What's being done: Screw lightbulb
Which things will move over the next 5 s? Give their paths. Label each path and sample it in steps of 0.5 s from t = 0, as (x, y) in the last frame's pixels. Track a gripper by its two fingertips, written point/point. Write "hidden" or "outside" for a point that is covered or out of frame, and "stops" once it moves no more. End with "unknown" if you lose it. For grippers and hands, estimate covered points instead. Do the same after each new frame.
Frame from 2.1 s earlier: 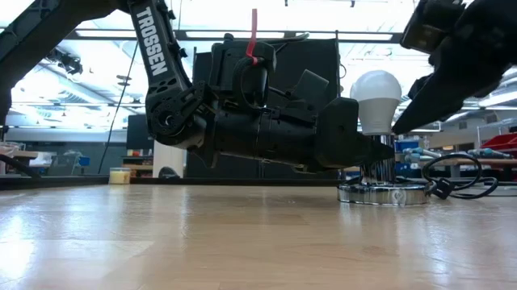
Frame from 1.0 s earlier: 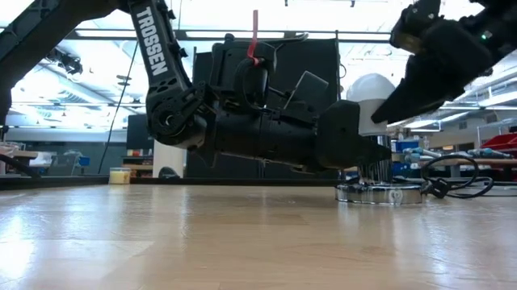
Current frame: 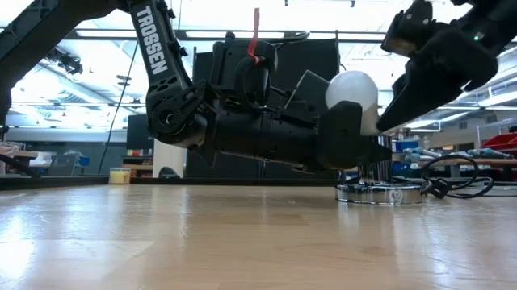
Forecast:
white light bulb: (356, 103) (342, 121) (336, 116) (334, 81) (336, 91) (335, 126) (331, 160) (314, 175) stops
chrome lamp base with socket: (377, 175) (376, 175) (372, 175) (371, 175) (343, 174) stops
robot's left gripper: (373, 170)/(388, 169) (373, 169)/(388, 169) (369, 167)/(385, 167) (366, 169)/(382, 169) (332, 142)/(347, 139) (318, 122)/(334, 118) (284, 102)/(299, 96) (247, 106)/(257, 97) (203, 95)/(210, 90) (172, 104)/(172, 101) (162, 116)/(161, 114)
robot's right gripper: (379, 127)/(375, 130) (359, 119)/(357, 122) (341, 144)/(344, 146) (339, 121)/(339, 123) (353, 111)/(355, 113) (353, 138)/(356, 138) (347, 169)/(352, 170) (341, 162)/(349, 165) (363, 104)/(365, 113) (406, 106)/(399, 115) (406, 101)/(404, 105)

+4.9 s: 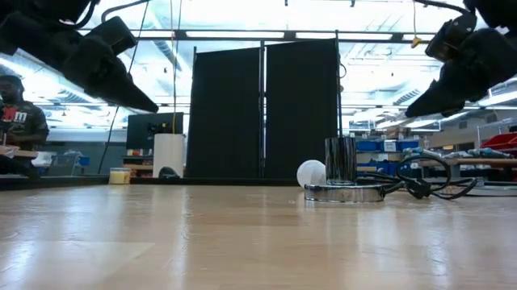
robot's left gripper: (163, 114)/(162, 112) (153, 124)/(153, 124) (137, 135)/(137, 135) (133, 149)/(133, 149) (140, 151)/(140, 151) (147, 138)/(147, 138) (154, 121)/(154, 121) (153, 117)/(153, 117) (156, 107)/(156, 106) stops
robot's right gripper: (411, 111)/(407, 115) (401, 59)/(401, 59) (418, 46)/(417, 47) (416, 40)/(415, 42) (418, 30)/(417, 32) (418, 41)/(417, 42) stops

